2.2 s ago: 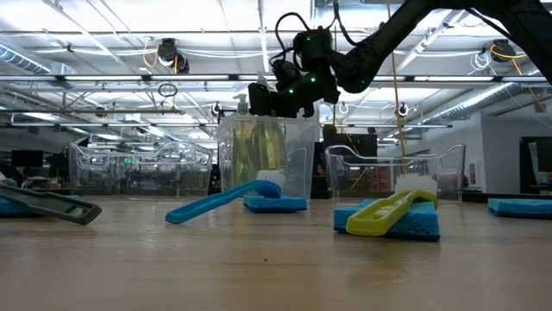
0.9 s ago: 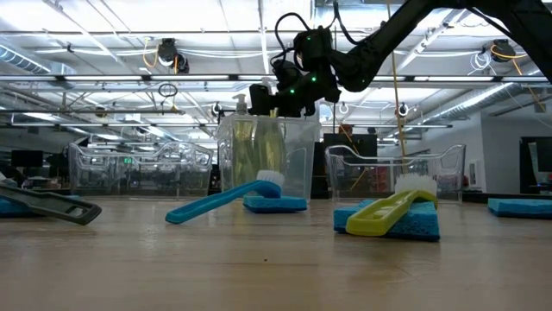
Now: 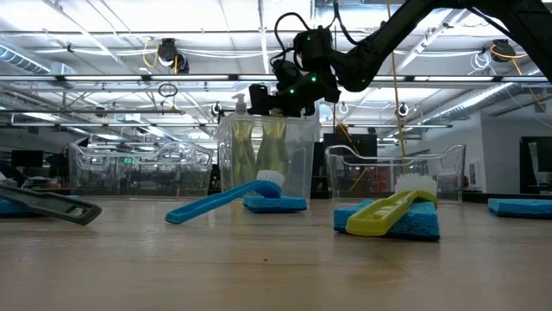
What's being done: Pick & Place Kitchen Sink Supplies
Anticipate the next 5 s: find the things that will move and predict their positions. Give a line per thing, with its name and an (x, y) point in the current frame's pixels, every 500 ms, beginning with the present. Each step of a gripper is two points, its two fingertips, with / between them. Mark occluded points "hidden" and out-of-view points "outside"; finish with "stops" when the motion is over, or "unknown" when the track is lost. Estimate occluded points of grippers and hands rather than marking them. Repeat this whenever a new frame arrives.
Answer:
tall translucent plastic bin: (267, 158) (267, 158) (268, 158) (279, 159) stops
robot's right gripper: (253, 114)/(271, 115) (256, 110)/(268, 110) (257, 108)/(269, 108) (259, 105)/(271, 105) (258, 103)/(272, 102) (256, 103)/(274, 102) (257, 108)/(274, 105) (259, 115)/(276, 112) (262, 113)/(278, 110) (262, 121)/(278, 119) (261, 122)/(277, 121)

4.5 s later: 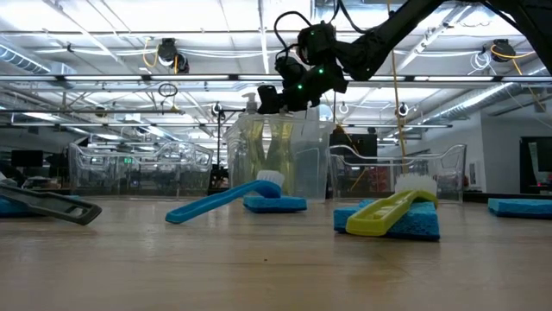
robot's right gripper: (262, 121)/(278, 119) (261, 122)/(277, 121) (263, 126)/(279, 126) (270, 120)/(287, 120) (269, 119)/(285, 120) (265, 118)/(283, 121) (273, 115)/(292, 118) (273, 112)/(292, 116) (275, 111)/(294, 112) (282, 96)/(300, 99) (290, 110)/(306, 116)

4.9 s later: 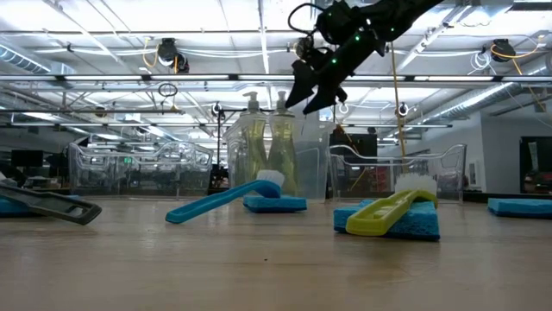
robot's right gripper: (289, 108)/(305, 114) (286, 120)/(300, 126) (278, 131)/(289, 134) (285, 133)/(293, 135) (284, 137)/(291, 140) (285, 141)/(293, 144) (276, 145)/(284, 149) (273, 150)/(281, 153) (273, 140)/(279, 142) (277, 142)/(282, 143) (282, 137)/(286, 138)

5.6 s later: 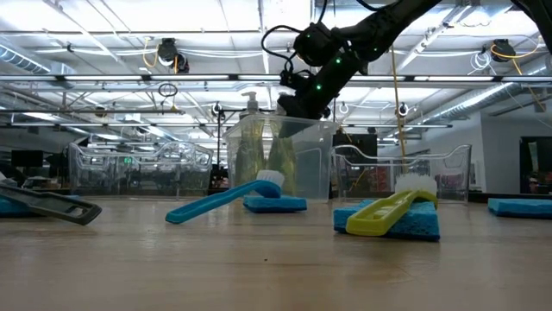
robot's right gripper: (285, 139)/(289, 138) (280, 135)/(284, 133) (278, 125)/(282, 124) (291, 71)/(294, 71) outside outside outside outside outside outside outside

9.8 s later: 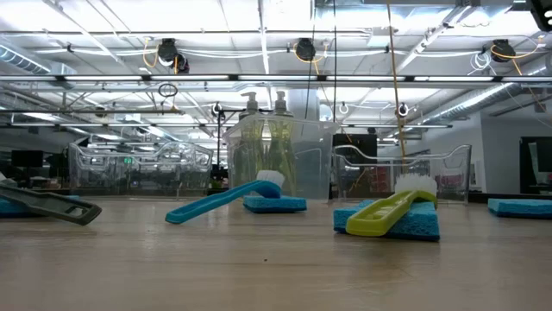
yellow soap pump bottle: hidden hidden hidden (359, 21) (358, 22) (356, 24) (339, 31) (333, 31) (276, 25) (277, 45) (293, 76)
robot's left gripper: outside outside outside outside outside (339, 2)/outside (353, 11)/outside (355, 3)/outside (275, 15)/(290, 8) (281, 28)/(295, 21) (300, 66)/(313, 62)

